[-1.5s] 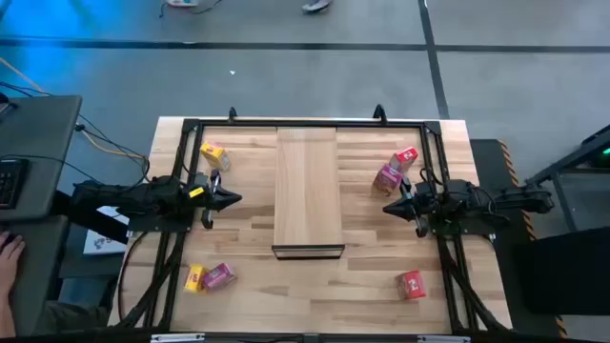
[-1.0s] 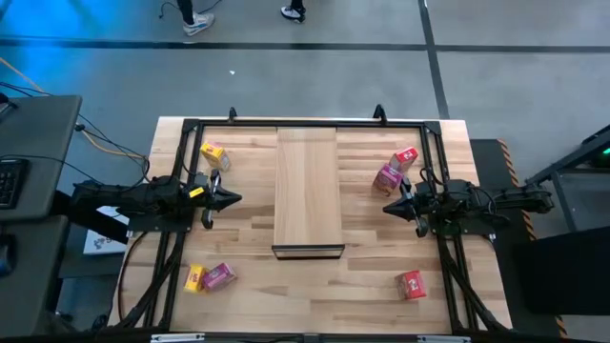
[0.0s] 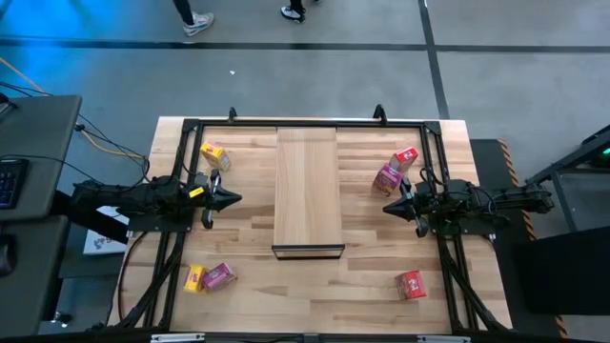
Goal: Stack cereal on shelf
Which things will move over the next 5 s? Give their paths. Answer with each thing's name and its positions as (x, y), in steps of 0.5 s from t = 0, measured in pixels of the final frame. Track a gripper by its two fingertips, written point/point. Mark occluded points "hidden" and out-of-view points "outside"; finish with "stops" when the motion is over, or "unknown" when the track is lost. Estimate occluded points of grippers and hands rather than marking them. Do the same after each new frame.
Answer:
robot's left gripper: (242, 198)/(242, 198) (242, 198)/(242, 198) (242, 198)/(242, 198) (242, 198)/(242, 198) (242, 198)/(242, 198) (242, 198)/(242, 198) (242, 198)/(242, 198) (242, 198)/(242, 198) (232, 168)/(233, 173) (222, 135)/(234, 144) (212, 135)/(226, 137)

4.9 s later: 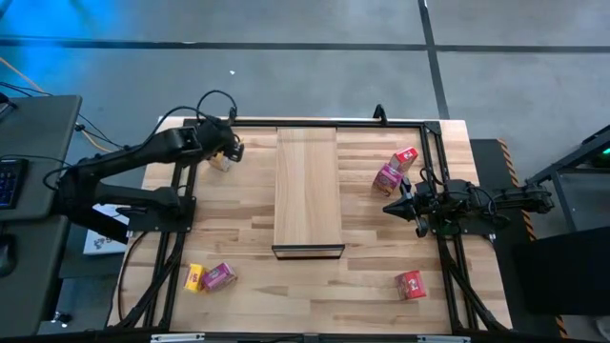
robot's left gripper: (216, 136)/(230, 140) (206, 143)/(219, 140) (203, 139)/(217, 137) (208, 137)/(224, 133) (216, 131)/(231, 127) (210, 131)/(224, 124) (199, 142)/(213, 132) (205, 134)/(223, 138) (213, 143)/(220, 159) (215, 140)/(212, 157) (218, 141)/(213, 157)

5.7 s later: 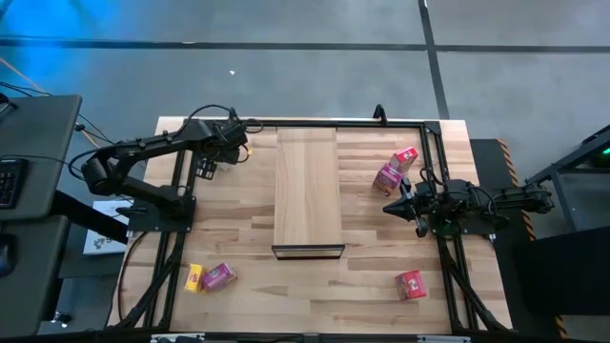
yellow cereal box: (216, 156) (216, 155) hidden hidden hidden hidden hidden hidden hidden hidden (296, 148)
robot's left gripper: (214, 144)/(209, 160) (215, 147)/(210, 160) (211, 145)/(209, 151) (238, 122)/(240, 131) (260, 134)/(263, 143) (278, 141)/(275, 150) (281, 142)/(274, 147) (290, 140)/(282, 143) (295, 141)/(286, 145) (300, 144)/(286, 150) (304, 147)/(290, 153)

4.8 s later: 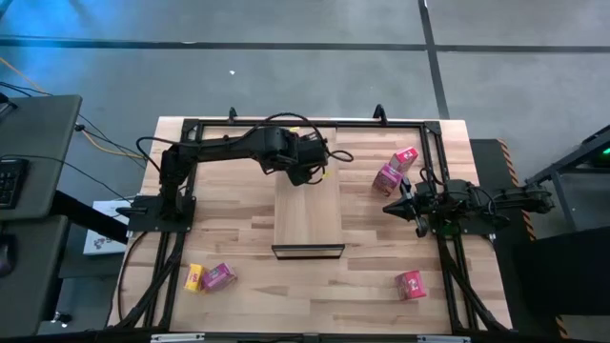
robot's left gripper: (303, 146)/(289, 152) (307, 145)/(293, 152) (309, 147)/(296, 155) (297, 138)/(291, 154) (269, 134)/(274, 152) (255, 146)/(261, 164) (252, 153)/(257, 170) (251, 148)/(257, 163) stops
robot's right gripper: (383, 210)/(383, 210) (383, 210)/(383, 210) (383, 210)/(383, 210) (383, 210)/(383, 210) (383, 210)/(383, 210) (383, 210)/(383, 210) (383, 210)/(383, 210) (388, 179)/(388, 179) (387, 172)/(387, 172) (344, 166)/(344, 166) (317, 155)/(317, 155)

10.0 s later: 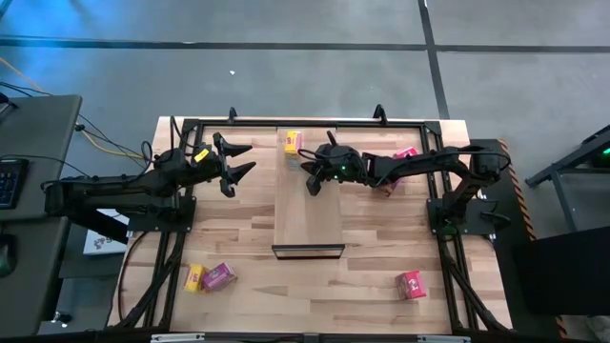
yellow cereal box: (294, 150) (294, 150) (297, 151) (301, 153) stops
robot's left gripper: (253, 148)/(256, 162) (253, 148)/(256, 163) (254, 150)/(257, 165) (253, 148)/(256, 163) (253, 148)/(256, 163) (253, 149)/(257, 164) (250, 166)/(253, 179) (233, 211)/(238, 223) (203, 252)/(213, 263) (182, 272)/(196, 281) (182, 272)/(197, 280)
robot's right gripper: (302, 166)/(302, 166) (311, 160)/(311, 160) (337, 169)/(337, 169) (352, 166)/(352, 166) (351, 166)/(351, 166) (353, 161)/(356, 155) (352, 164)/(357, 154) (352, 164)/(357, 155) (352, 164)/(357, 155) (351, 167)/(356, 159) (350, 170)/(355, 162)

